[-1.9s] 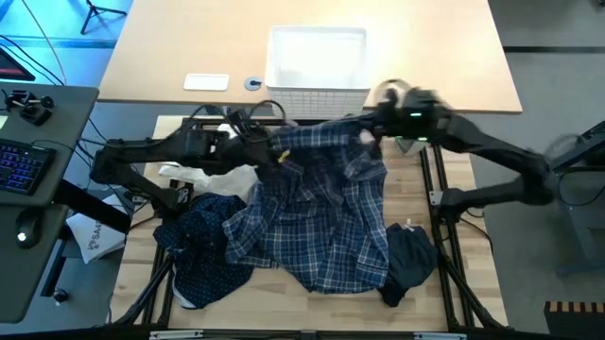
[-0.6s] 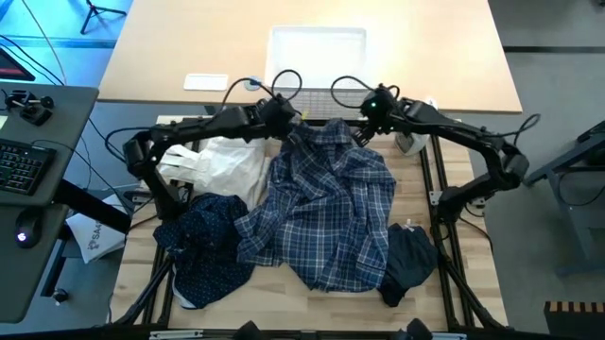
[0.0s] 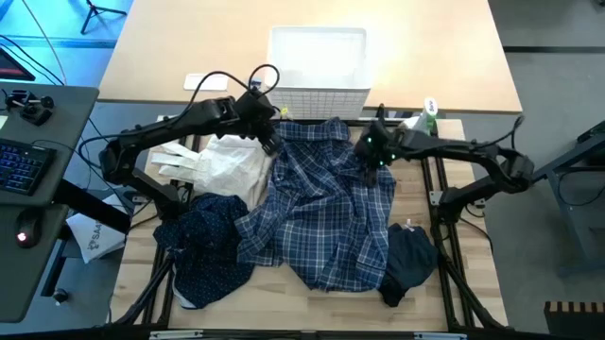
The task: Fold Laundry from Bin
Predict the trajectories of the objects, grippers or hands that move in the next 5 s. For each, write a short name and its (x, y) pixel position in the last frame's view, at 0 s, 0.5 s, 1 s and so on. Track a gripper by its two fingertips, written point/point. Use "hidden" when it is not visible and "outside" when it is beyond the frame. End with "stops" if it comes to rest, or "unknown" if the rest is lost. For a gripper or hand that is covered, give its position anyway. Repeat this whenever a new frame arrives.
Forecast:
blue plaid shirt: (321, 211) (321, 211) (319, 207) (319, 210) (319, 212) (317, 212) (317, 212) (317, 211) (326, 193) (331, 179) (328, 195)
robot's left gripper: (270, 127)/(275, 133) (291, 143)/(294, 149) (329, 125)/(331, 135) (343, 136)/(341, 154) (342, 165)/(341, 169) (331, 135)/(331, 135) (328, 132)/(328, 132) (327, 118)/(327, 118) (341, 79)/(341, 79) (294, 69)/(294, 69) (368, 126)/(368, 126)
robot's right gripper: (355, 174)/(358, 164) (352, 162)/(352, 161) (360, 125)/(360, 125) (344, 151)/(344, 151) (332, 160)/(332, 160) (360, 138)/(362, 134) (367, 195)/(373, 188) (369, 221)/(371, 219) (409, 182)/(409, 182) (424, 183)/(424, 183) (416, 198)/(416, 198)

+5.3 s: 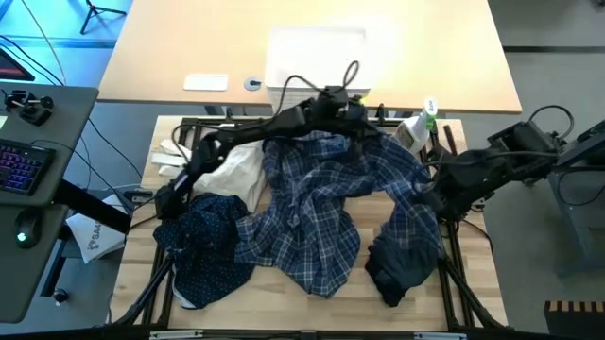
blue plaid shirt: (327, 205) (321, 205) (322, 208) (323, 210) (323, 210) (325, 203) (337, 183) (350, 163) (340, 165) (344, 171) (326, 204)
robot's left gripper: (381, 132)/(381, 134) (348, 139)/(349, 148) (290, 154)/(292, 161) (268, 167)/(275, 173) (280, 166)/(283, 170) (275, 150)/(275, 150) (234, 152)/(234, 152) (226, 78)/(226, 78) (108, 144)/(108, 144) (192, 75)/(192, 75) (256, 98)/(256, 98)
robot's right gripper: (414, 202)/(414, 202) (420, 213)/(420, 213) (423, 221)/(432, 217) (393, 187)/(404, 182) (350, 181)/(357, 176) (378, 160)/(378, 160) (453, 151)/(453, 151) (483, 66)/(483, 66) (554, 143)/(554, 143) (517, 84)/(517, 84) (392, 104)/(392, 104)

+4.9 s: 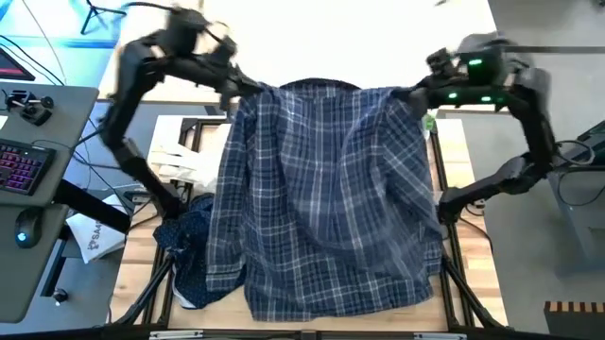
blue plaid shirt: (327, 203) (324, 208) (321, 214) (318, 219) (318, 219) (318, 219) (318, 219) (306, 221) (298, 225) stops
robot's left gripper: (262, 91)/(262, 91) (256, 113)/(256, 113) (248, 111)/(248, 112) (230, 113)/(236, 118) (243, 111)/(249, 116) (273, 150)/(275, 156) (262, 215)/(263, 220) (210, 235)/(211, 241) (205, 229)/(207, 236) (289, 190)/(292, 195) (310, 150)/(312, 156)
robot's right gripper: (392, 96)/(392, 96) (373, 127)/(373, 127) (374, 123)/(374, 123) (377, 131)/(386, 124) (389, 183)/(400, 181) (381, 236)/(392, 234) (317, 250)/(321, 251) (290, 257)/(291, 257) (320, 239)/(321, 237) (387, 231)/(396, 230) (378, 179)/(388, 180)

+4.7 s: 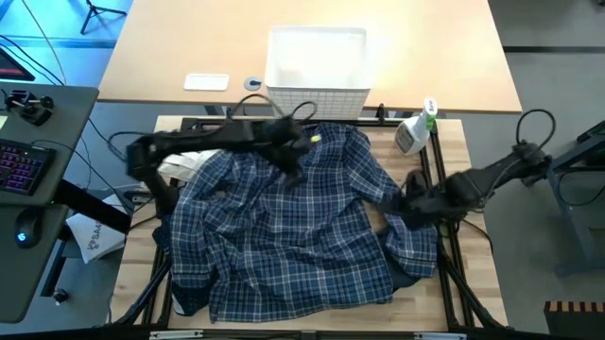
robot's left gripper: (304, 173)/(307, 178) (307, 141)/(309, 147) (304, 138)/(306, 144) (306, 133)/(307, 139) stops
robot's right gripper: (386, 203)/(395, 204) (383, 180)/(397, 179) (388, 198)/(397, 199) (388, 170)/(388, 170) (333, 214)/(338, 212) (392, 218)/(408, 221) (411, 236)/(424, 238) (414, 227)/(425, 231) (418, 237)/(429, 240) (413, 236)/(421, 239) (405, 232)/(410, 233)

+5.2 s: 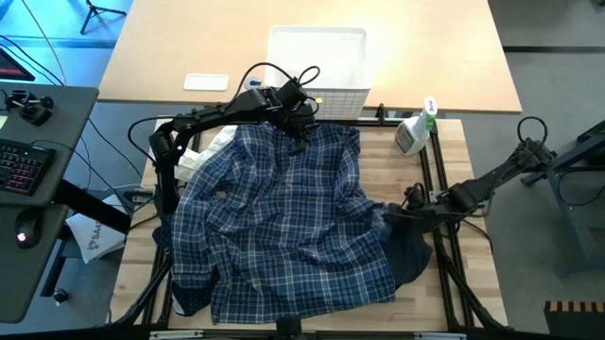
robot's left gripper: (309, 135)/(310, 141) (310, 133)/(311, 140) (313, 135)/(314, 142) (319, 148)/(319, 155) (323, 132)/(324, 140) (334, 135)/(335, 143) (327, 127)/(330, 135) (305, 88)/(307, 99) (329, 122)/(327, 138) (331, 160)/(325, 177) (339, 182)/(328, 194)
robot's right gripper: (384, 221)/(388, 222) (386, 205)/(387, 205) (400, 235)/(410, 238) (392, 216)/(398, 219) (388, 212)/(389, 211) (424, 242)/(424, 242) (392, 197)/(392, 197) (409, 137)/(409, 137) (349, 162)/(349, 162) (344, 185)/(344, 185) (346, 188)/(346, 188)

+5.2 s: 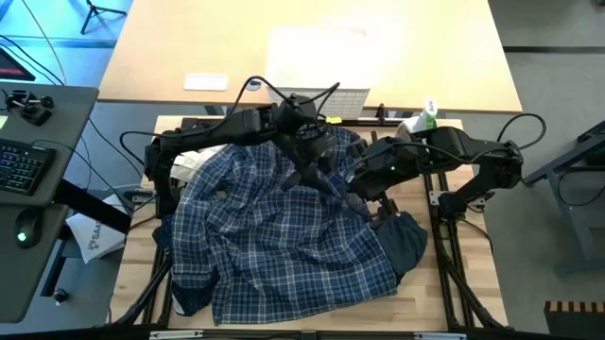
robot's left gripper: (339, 186)/(332, 194) (333, 162)/(333, 162) (331, 182)/(331, 182) (330, 212)/(329, 212) (322, 223)/(321, 224) (323, 216)/(323, 216) (330, 205)/(330, 205) (303, 181)/(302, 185) (296, 144)/(296, 149) (269, 127)/(271, 132) (265, 136)/(266, 140)
robot's right gripper: (346, 191)/(346, 191) (376, 175)/(381, 167) (344, 181)/(350, 190) (337, 203)/(343, 223) (339, 222)/(351, 240) (324, 214)/(330, 232) (321, 219)/(323, 224) (353, 202)/(353, 202) (357, 124)/(357, 124) (296, 218)/(296, 218) (324, 159)/(324, 159)

